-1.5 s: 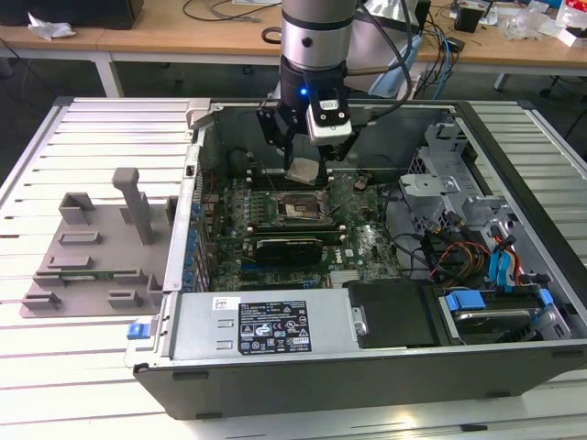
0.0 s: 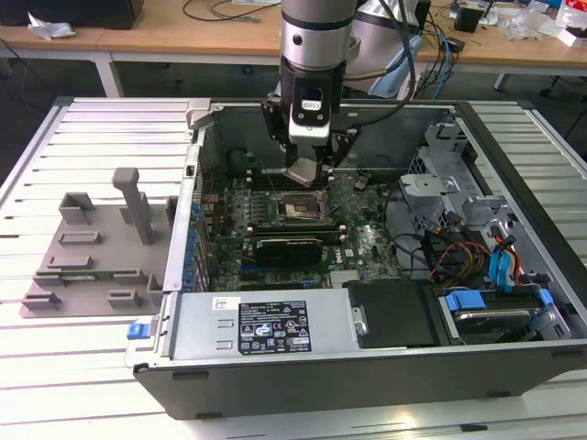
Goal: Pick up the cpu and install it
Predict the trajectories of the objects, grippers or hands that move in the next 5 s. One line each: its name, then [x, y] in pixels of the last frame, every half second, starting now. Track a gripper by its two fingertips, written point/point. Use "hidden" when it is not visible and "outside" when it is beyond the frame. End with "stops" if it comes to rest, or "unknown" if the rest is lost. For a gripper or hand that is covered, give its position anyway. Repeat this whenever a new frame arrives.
gripper: [319, 179]/[294, 168] [318, 180]/[295, 167] [317, 182]/[296, 167] [316, 184]/[299, 167] [314, 185]/[300, 167] [312, 186]/[302, 167] [311, 187]/[303, 167] [311, 187]/[304, 167] [312, 188]/[305, 168] stops

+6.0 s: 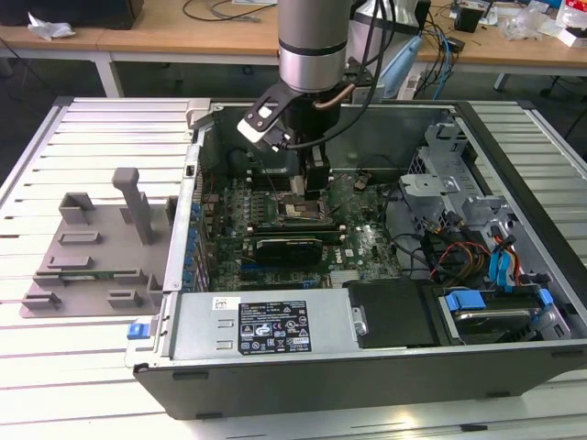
square silver CPU: [305, 185] [304, 188] [304, 191] [304, 194] [304, 195] [304, 197] [304, 198] stops
gripper: [311, 199]/[306, 179] [311, 201]/[306, 181] [310, 204]/[306, 184] [310, 207]/[306, 187] [310, 209]/[306, 189] [309, 212]/[306, 192] stops

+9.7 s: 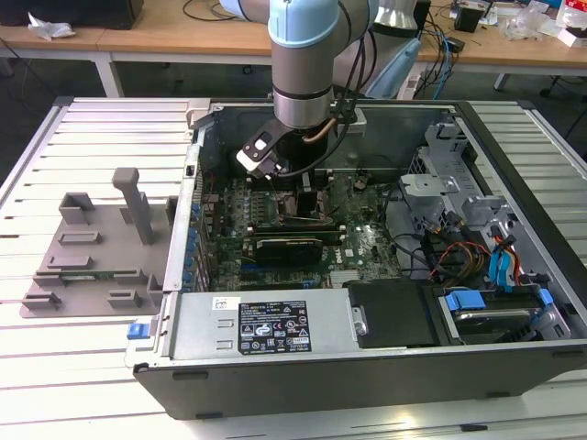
gripper: [303, 218]/[300, 200] [303, 218]/[300, 200] [303, 218]/[300, 199] [303, 218]/[300, 199] [304, 218]/[301, 200] [304, 219]/[300, 199] [304, 219]/[300, 198] [304, 216]/[301, 194] [304, 215]/[301, 194] [304, 211]/[302, 200] [303, 206]/[302, 205]

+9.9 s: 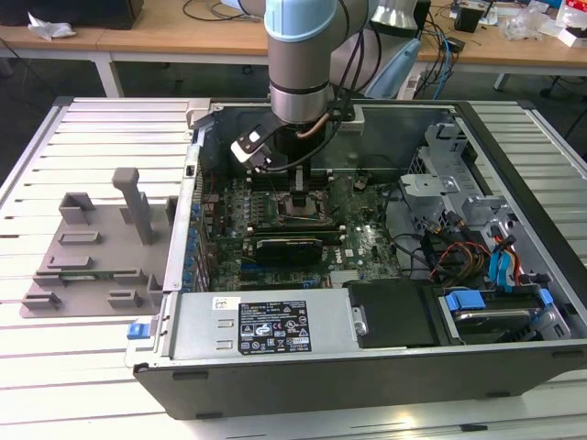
gripper: [299, 205]/[299, 205] [299, 203]/[299, 203] [299, 202]/[299, 202] [299, 202]/[299, 201] [299, 204]/[299, 204] [299, 207]/[299, 206] [298, 207]/[298, 207] [299, 206]/[299, 205] [299, 199]/[299, 199] [300, 190]/[300, 189] [302, 188]/[302, 188]

